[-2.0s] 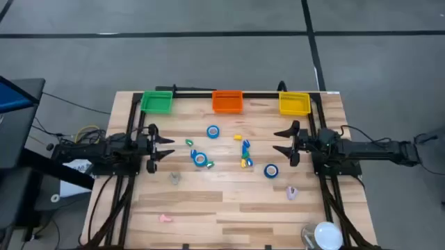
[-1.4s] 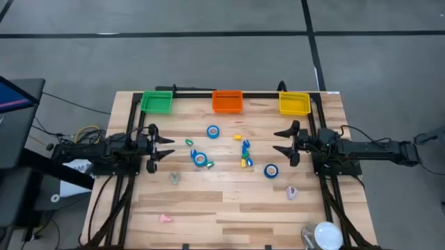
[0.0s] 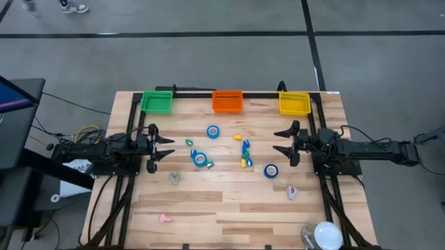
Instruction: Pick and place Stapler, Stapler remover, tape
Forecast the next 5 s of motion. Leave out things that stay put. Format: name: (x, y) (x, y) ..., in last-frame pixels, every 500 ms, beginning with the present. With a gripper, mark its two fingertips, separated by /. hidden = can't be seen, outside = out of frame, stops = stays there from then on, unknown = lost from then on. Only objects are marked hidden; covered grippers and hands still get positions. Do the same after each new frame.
robot's right gripper: (273, 146)/(273, 134) (273, 146)/(274, 134) (273, 146)/(274, 134) (273, 146)/(274, 134) (273, 146)/(274, 134) (274, 143)/(274, 132) (274, 141)/(275, 130) (274, 143)/(275, 132) (274, 138)/(275, 136) (275, 136)/(275, 136) (275, 128)/(275, 128)

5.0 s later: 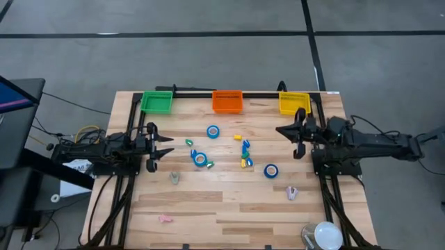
robot's right gripper: (275, 128)/(275, 128) (278, 122)/(278, 122) (280, 119)/(280, 119) (272, 123)/(272, 123) (260, 138)/(260, 138) (257, 151)/(257, 151) (266, 155)/(266, 155) (268, 158)/(269, 152) (269, 161)/(270, 150) (271, 161)/(272, 151) (267, 162)/(268, 152)

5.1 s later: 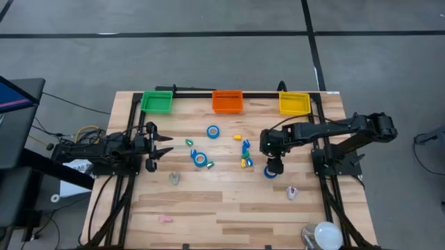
blue tape roll: (271, 171) (271, 171) (271, 171) (271, 171) (271, 171) (270, 170) (263, 163) (253, 149) (251, 145) (257, 131) hidden
robot's right gripper: (267, 164)/(268, 154) (272, 171)/(270, 161) (271, 170)/(269, 160) (271, 169)/(269, 162) (270, 167)/(270, 165) (270, 167)/(269, 165) (261, 157)/(260, 155) (251, 144)/(251, 142) (251, 140)/(251, 138) (258, 127)/(258, 125) (267, 113)/(267, 111)

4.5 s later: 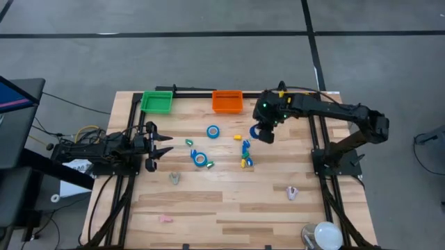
blue tape roll: (257, 131) hidden hidden hidden hidden hidden hidden hidden hidden (303, 105) (301, 106)
robot's right gripper: (258, 127)/(258, 125) (267, 113)/(267, 111) (285, 94)/(287, 92) (298, 88)/(299, 87) (303, 89)/(304, 88) (303, 90)/(305, 89) (303, 90)/(305, 89) (302, 91)/(304, 89) (300, 92)/(304, 89) (299, 92)/(304, 89) (290, 86)/(295, 82)

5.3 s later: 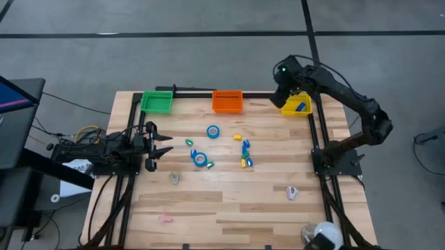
robot's right gripper: (278, 93)/(282, 89) (261, 109)/(264, 103) (232, 118)/(234, 111) (222, 124)/(224, 117) (222, 127)/(224, 120) (238, 134)/(239, 125) (239, 135)/(240, 125) (235, 135)/(236, 125) (233, 135)/(234, 125) (235, 139)/(236, 129) (235, 139)/(235, 129)

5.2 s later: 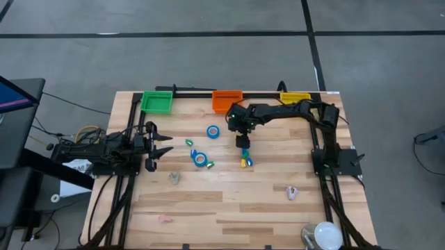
small yellow stapler: (238, 137) (238, 137) (238, 137) (238, 137) (239, 136) (237, 120) (234, 104) (233, 94) (232, 94) (231, 98) (230, 97)
robot's right gripper: (236, 141)/(237, 131) (237, 142)/(238, 133) (238, 141)/(239, 136) (239, 139)/(239, 137) (239, 138)/(239, 136) (238, 128)/(238, 125) (234, 109)/(235, 106) (233, 95)/(234, 93) (232, 98)/(233, 95) (231, 101)/(232, 99) (230, 101)/(231, 98)

